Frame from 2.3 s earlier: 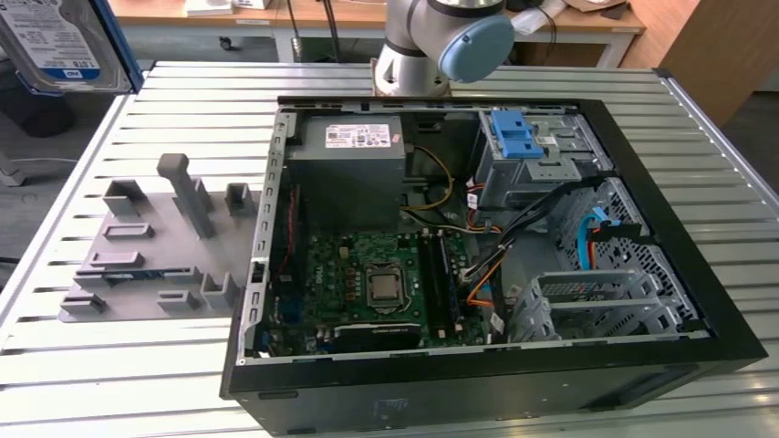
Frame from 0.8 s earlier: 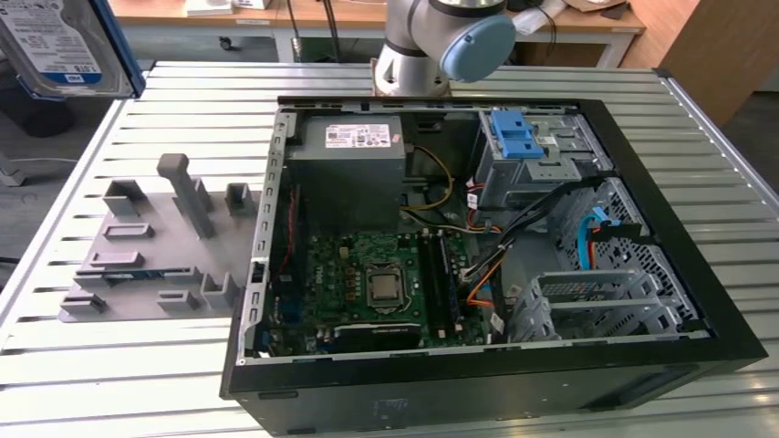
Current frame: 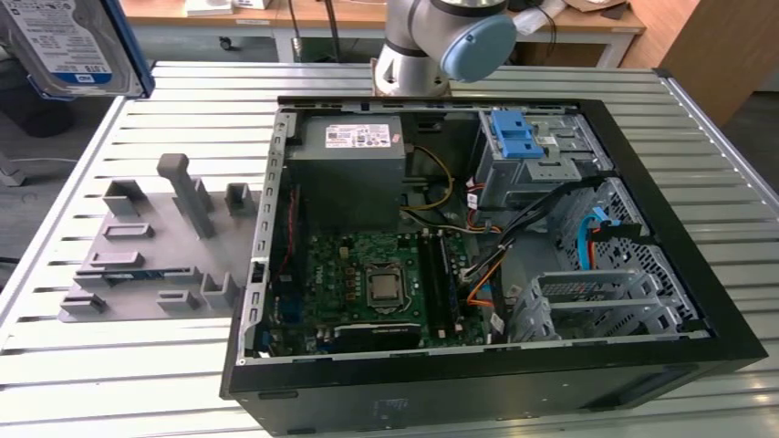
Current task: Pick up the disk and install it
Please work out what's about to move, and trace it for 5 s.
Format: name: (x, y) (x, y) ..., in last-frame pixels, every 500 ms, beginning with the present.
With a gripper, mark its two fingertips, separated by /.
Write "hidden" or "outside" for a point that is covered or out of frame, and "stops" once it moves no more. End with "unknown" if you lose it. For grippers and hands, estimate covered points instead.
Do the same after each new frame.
hard disk in blue caddy: (55, 18) (61, 18) (67, 18) (73, 18) (79, 18) (87, 18) (94, 18) (99, 18) (105, 18) (112, 18) (118, 17)

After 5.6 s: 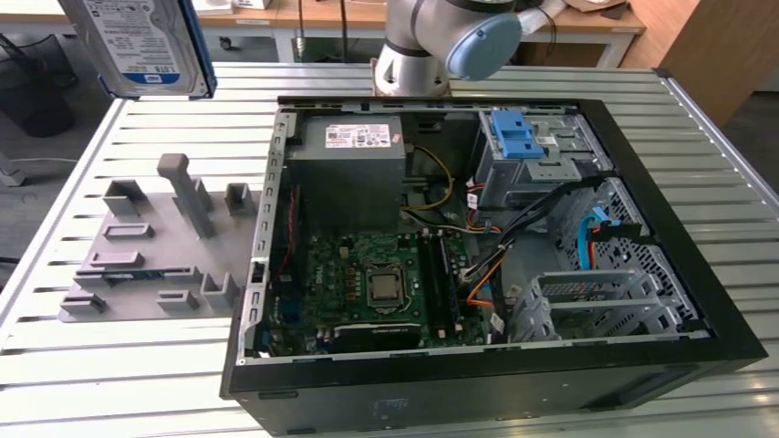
hard disk in blue caddy: (127, 17) (131, 17) (136, 17) (141, 17) (146, 17) (151, 17) (159, 17) (169, 18) (179, 18) (191, 20) (203, 21)
gripper: outside outside outside outside outside outside outside outside outside outside outside/(167, 2)

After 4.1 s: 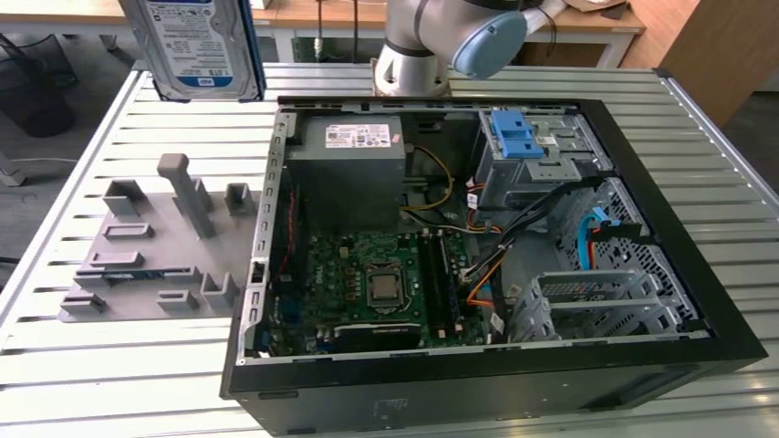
hard disk in blue caddy: (181, 18) (194, 20) (205, 21) (217, 22) stops
gripper: outside outside/(157, 0) outside/(170, 3) outside/(179, 4) stops

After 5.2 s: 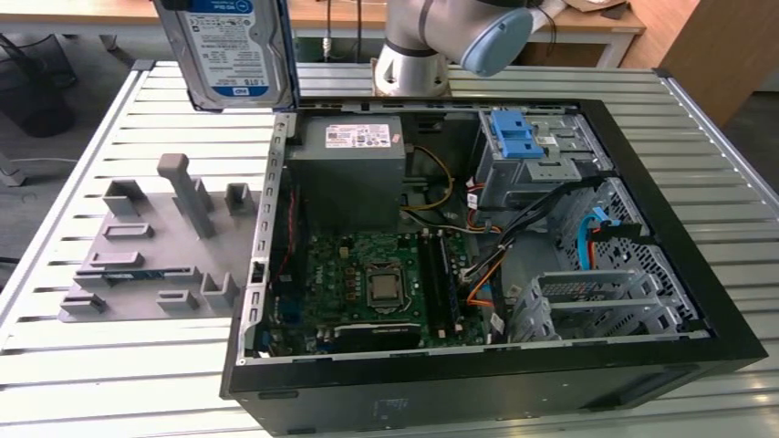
hard disk in blue caddy: (222, 26) (234, 26) (246, 27) (258, 31) (268, 35) (276, 39) (283, 42) (290, 46) (299, 49) (308, 52) (321, 55)
gripper: outside/(183, 9) outside/(196, 10) outside/(211, 11) outside/(222, 14) (237, 3)/(232, 18) (244, 6)/(239, 22) (251, 10)/(246, 26) (258, 14)/(253, 30) (267, 17)/(263, 33) (276, 20)/(273, 37) (287, 23)/(284, 40)

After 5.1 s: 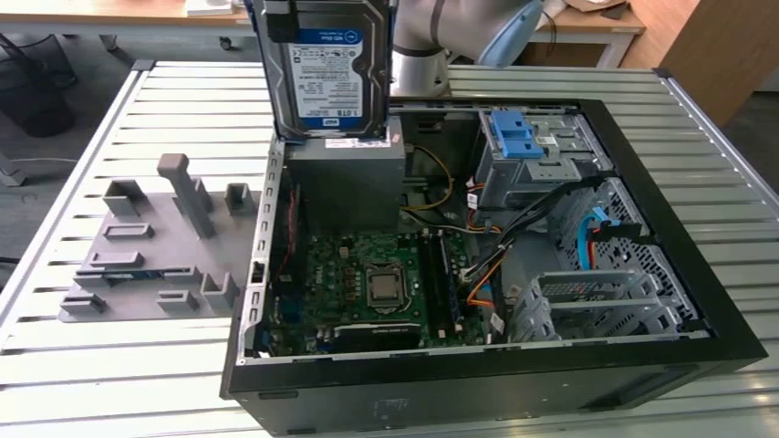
hard disk in blue caddy: (324, 56) (333, 59) (344, 63) (354, 66) (369, 68) (383, 71) (397, 73) (411, 75) (425, 75) (439, 76) (452, 77)
gripper: (289, 24)/(286, 41) (300, 27)/(298, 44) (311, 29)/(309, 47) (322, 32)/(321, 50) (334, 35)/(333, 53) (346, 38)/(346, 56) (360, 39)/(360, 57) (375, 40)/(376, 58) (389, 41)/(392, 59) (404, 41)/(407, 59) (419, 41)/(423, 60)

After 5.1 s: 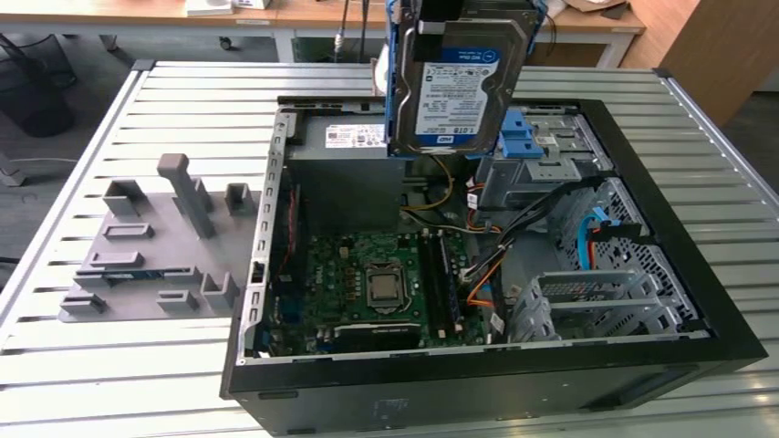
hard disk in blue caddy: (455, 77) (465, 77) (465, 77) (465, 77) (467, 83) (469, 89) (471, 97) (476, 108) (492, 111) (507, 115) (517, 124)
gripper: (422, 42)/(426, 60) (429, 42)/(433, 60) (429, 42)/(433, 60) (429, 42)/(433, 60) (430, 43)/(434, 61) (432, 50)/(436, 68) (434, 61)/(439, 81) (437, 69)/(441, 90) (450, 72)/(456, 94) (472, 74)/(479, 95) (480, 83)/(487, 105)

